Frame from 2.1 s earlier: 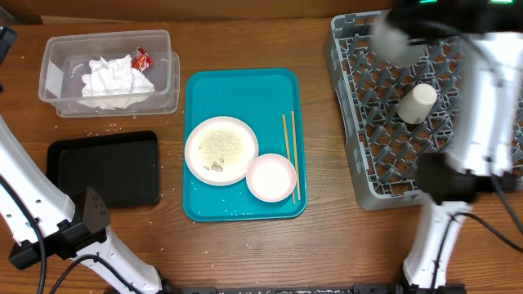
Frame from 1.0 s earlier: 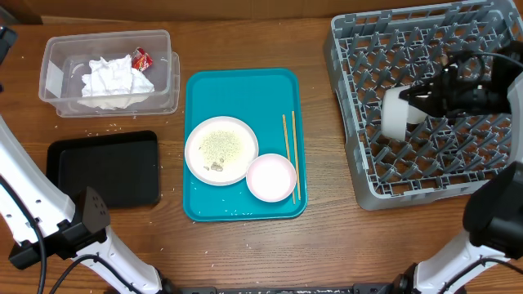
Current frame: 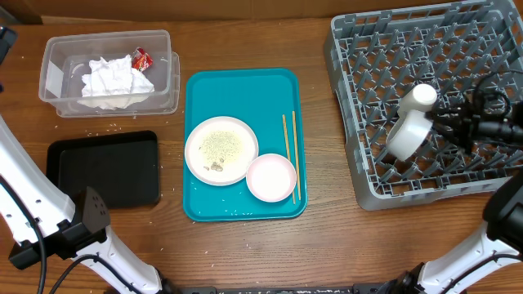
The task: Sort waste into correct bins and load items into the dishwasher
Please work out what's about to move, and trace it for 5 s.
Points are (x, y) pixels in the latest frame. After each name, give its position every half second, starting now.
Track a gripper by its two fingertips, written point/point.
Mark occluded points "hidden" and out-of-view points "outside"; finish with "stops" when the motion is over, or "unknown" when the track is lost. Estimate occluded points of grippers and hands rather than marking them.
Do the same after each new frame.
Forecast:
white bowl: (409, 135) (416, 159) (416, 164) stops
robot's right gripper: (425, 115)/(424, 120) (480, 124)/(483, 133) (437, 125)/(437, 125) (410, 159)/(410, 159) (428, 170)/(428, 170) (430, 160)/(431, 160) (432, 143)/(432, 143) (435, 150)/(437, 152) (428, 159)/(430, 160) (429, 166)/(430, 167) (429, 163)/(431, 164)

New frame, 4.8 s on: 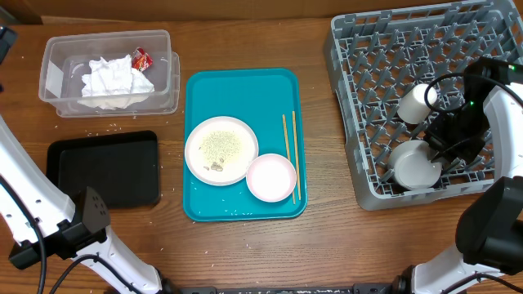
wooden chopstick: (288, 159) (288, 159) (288, 159) (288, 159) (288, 159) (288, 159) (288, 159) (288, 159) (288, 159) (289, 159) (301, 158)
robot's right gripper: (429, 159)/(431, 160) (429, 164)/(430, 165) (420, 162)/(421, 163) (417, 175)/(417, 175) (417, 164)/(417, 164) (419, 149)/(419, 149) (365, 96)/(387, 108) (251, 167)/(281, 154) (239, 202)/(262, 184) (249, 202)/(265, 189) (261, 196)/(261, 196)

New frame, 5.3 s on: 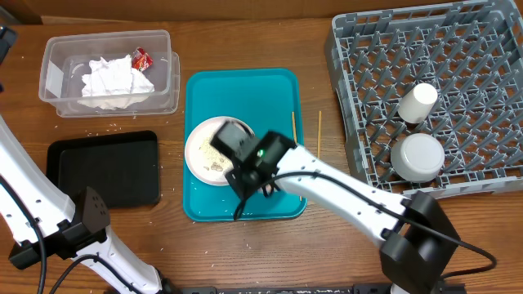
pink bowl: (270, 170) (340, 75) (395, 4) (394, 22) (399, 30) (402, 39) (408, 53) (408, 55) (408, 56) (410, 61) (411, 61)
wooden chopstick: (319, 155) (327, 156) (333, 156) stops
robot's right gripper: (245, 177)/(245, 177) (308, 36)/(308, 36) outside (409, 10)/(409, 10) (405, 12)/(405, 13) (422, 17)/(421, 21) (496, 41)/(494, 49) (439, 23)/(441, 25) (410, 36)/(411, 37) (426, 60)/(426, 60) (431, 27)/(449, 42)

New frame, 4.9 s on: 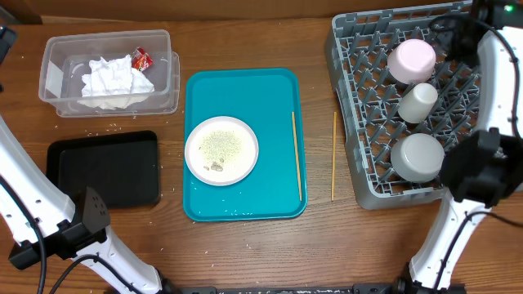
wooden chopstick: (333, 156) (333, 156) (333, 156) (333, 156) (333, 156) (333, 156) (332, 156) (327, 148) (345, 102) (362, 64) (364, 57)
robot's right gripper: (446, 42)/(449, 45) (368, 65)/(393, 75) (325, 131)/(353, 134) (325, 150)/(346, 150) (321, 152)/(341, 152) (322, 149)/(341, 150) (322, 151)/(338, 153) (329, 155)/(329, 155) (330, 78)/(330, 78) (365, 57)/(365, 57) (358, 65)/(363, 63)

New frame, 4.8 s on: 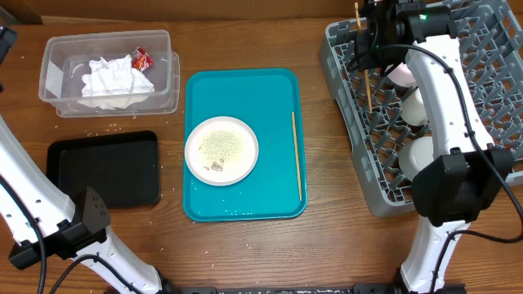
white bowl: (426, 160) (426, 160) (425, 160) (422, 159) (414, 159) (403, 160) (399, 162) stops
grey dishwasher rack: (436, 102) (436, 102) (435, 102) (434, 102) (432, 103) (426, 105) stops
white cup: (420, 105) (420, 105) (420, 105) (418, 104) (418, 104) hidden (403, 107) stops
robot's right gripper: (362, 58)/(362, 58) (344, 73)/(377, 66) (340, 89)/(362, 86) (344, 107)/(353, 106) (343, 92)/(347, 93) (327, 94)/(333, 95) (328, 90)/(343, 93) (302, 94)/(317, 95) (284, 144)/(297, 142) (285, 148)/(298, 146) (285, 152)/(297, 149)

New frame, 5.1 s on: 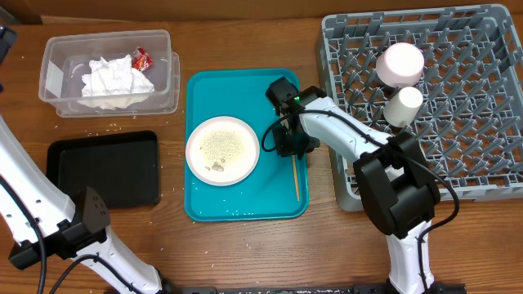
wooden chopstick: (293, 156) (288, 150) (355, 78) (358, 79) (346, 99) hidden hidden hidden hidden hidden hidden
robot's left gripper: outside outside outside outside outside outside outside outside outside outside/(1, 33) (158, 66)/(190, 37)
robot's right gripper: (286, 152)/(297, 150) (288, 146)/(288, 146) (355, 61)/(355, 61) (359, 68)/(362, 68) (346, 70)/(358, 71) (318, 84)/(330, 85) (236, 143)/(271, 132) (246, 156)/(272, 150) (289, 76)/(331, 82) (400, 39)/(438, 62) (403, 38)/(441, 62)

